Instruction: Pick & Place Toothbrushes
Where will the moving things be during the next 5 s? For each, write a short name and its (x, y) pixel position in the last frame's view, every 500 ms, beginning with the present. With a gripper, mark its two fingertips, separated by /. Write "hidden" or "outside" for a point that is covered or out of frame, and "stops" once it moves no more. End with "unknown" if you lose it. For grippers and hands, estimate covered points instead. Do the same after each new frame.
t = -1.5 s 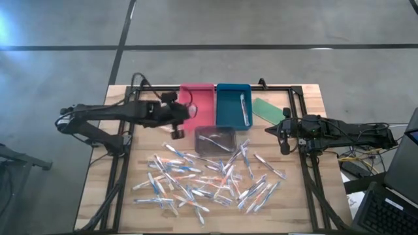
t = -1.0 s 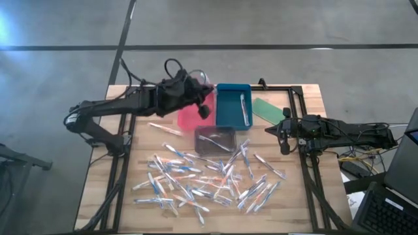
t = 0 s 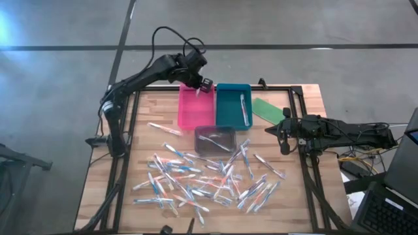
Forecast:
wrapped pink and white toothbrush: (200, 79) (199, 86) (197, 94) (195, 99) (192, 100) (190, 99) (189, 100) (189, 100) (189, 101) (190, 103) (190, 105)
robot's left gripper: (198, 83)/(198, 83) (198, 91)/(199, 91) (195, 99)/(196, 100) (194, 102)/(195, 102) (190, 103)/(191, 103) (188, 103)/(189, 103) (186, 102)/(190, 103) (185, 103)/(189, 104) (188, 102)/(189, 103) (188, 107)/(188, 107) (189, 108)/(189, 108)

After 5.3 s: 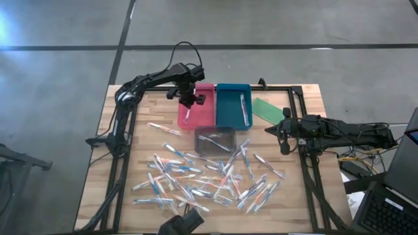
robot's left gripper: (188, 108)/(189, 108) (188, 108)/(190, 109) (193, 108)/(195, 108) (191, 99)/(193, 100) (187, 93)/(188, 96) (189, 112)/(190, 113) (178, 119)/(178, 119) (166, 117)/(166, 117) (159, 109)/(159, 113) (158, 117)/(157, 121) (157, 124)/(156, 128)

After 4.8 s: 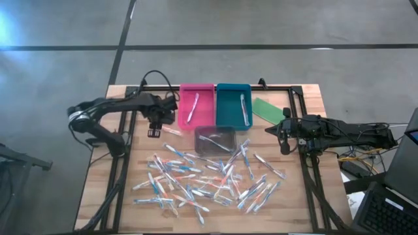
wrapped orange and white toothbrush: (165, 129) (165, 130) (165, 130) (165, 133) (166, 136) (166, 139) (186, 147) (202, 141) (197, 139) stops
robot's left gripper: (159, 122)/(158, 126) (158, 125)/(156, 129) (157, 126)/(156, 129) (157, 126)/(157, 128) (153, 127)/(152, 128) (154, 141)/(154, 142) (187, 145)/(187, 146) (208, 142)/(208, 143) stops
robot's right gripper: (264, 131)/(264, 130) (264, 131)/(264, 130) (264, 131)/(264, 130) (264, 131)/(264, 130) (264, 131)/(264, 130) (264, 131)/(264, 130) (264, 131)/(264, 130) (264, 131)/(264, 130) (262, 125)/(262, 125) (243, 130)/(243, 130) (229, 143)/(229, 142)

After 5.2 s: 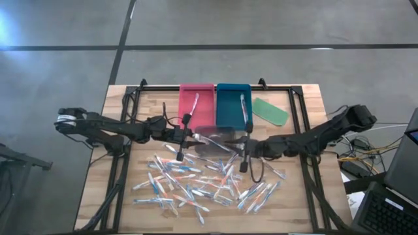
wrapped orange and white toothbrush: (197, 139) (197, 139) (197, 139) (198, 139) (199, 138) (200, 138) (206, 134) (222, 110) (232, 95) (233, 93) (234, 98)
robot's left gripper: (206, 141)/(205, 143) (206, 141)/(205, 143) (206, 141)/(205, 143) (206, 141)/(205, 143) (206, 141)/(205, 142) (206, 139)/(205, 147) (206, 132)/(205, 143) (205, 128)/(205, 139) stops
robot's right gripper: (222, 144)/(223, 142) (209, 146)/(211, 138) (203, 144)/(205, 135) (202, 140)/(203, 135) (202, 138)/(202, 138) (203, 138)/(203, 137) (206, 137)/(206, 136) (226, 110)/(227, 110) (233, 93)/(234, 92) (231, 96)/(231, 96) (232, 102)/(233, 102)

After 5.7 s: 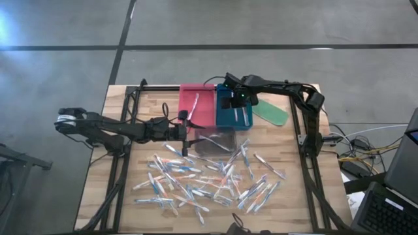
robot's right gripper: (234, 107)/(234, 107) (236, 108)/(236, 108) (235, 108)/(237, 108) (234, 106)/(239, 106) (234, 100)/(238, 99) (238, 96)/(239, 95) (241, 113)/(241, 113) (252, 147)/(252, 147) (261, 175)/(261, 175) (259, 179)/(259, 179) (256, 183)/(255, 180)

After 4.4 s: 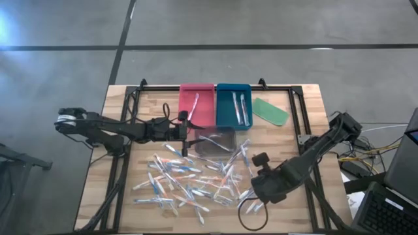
wrapped blue and white toothbrush: (251, 195) (251, 195) (251, 195) (251, 195) (251, 195) (249, 193) (248, 193) (242, 183) (229, 164) (219, 142) (216, 130)
robot's left gripper: (205, 129)/(205, 139) (205, 129)/(205, 139) (205, 129)/(205, 140) (205, 129)/(205, 139) (205, 129)/(205, 140) (205, 129)/(205, 140) (205, 129)/(205, 140) (205, 129)/(205, 139) (203, 125)/(204, 135) (194, 119)/(195, 130) (188, 117)/(189, 128)
robot's right gripper: (260, 178)/(260, 178) (258, 181)/(257, 179) (256, 190)/(254, 184) (257, 192)/(256, 186) (258, 190)/(257, 186) (258, 193)/(258, 192) (257, 193)/(257, 193) (251, 186)/(251, 185) (237, 169)/(237, 168) (230, 150)/(230, 150) (225, 137)/(226, 136)

